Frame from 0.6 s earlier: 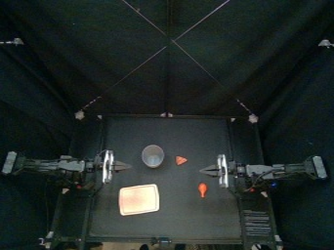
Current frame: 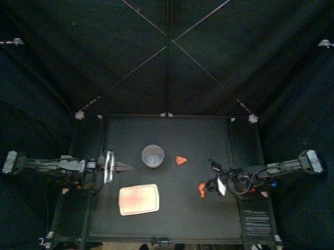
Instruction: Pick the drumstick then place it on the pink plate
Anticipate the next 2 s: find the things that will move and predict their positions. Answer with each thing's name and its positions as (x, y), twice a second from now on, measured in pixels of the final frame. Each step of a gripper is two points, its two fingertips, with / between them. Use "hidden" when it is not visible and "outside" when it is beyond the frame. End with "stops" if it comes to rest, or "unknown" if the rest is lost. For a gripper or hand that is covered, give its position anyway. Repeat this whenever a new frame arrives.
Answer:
right gripper: (203, 188)/(203, 189) (210, 191)/(211, 192) (214, 195)/(215, 197) (206, 199)/(209, 205) (200, 190)/(203, 198)

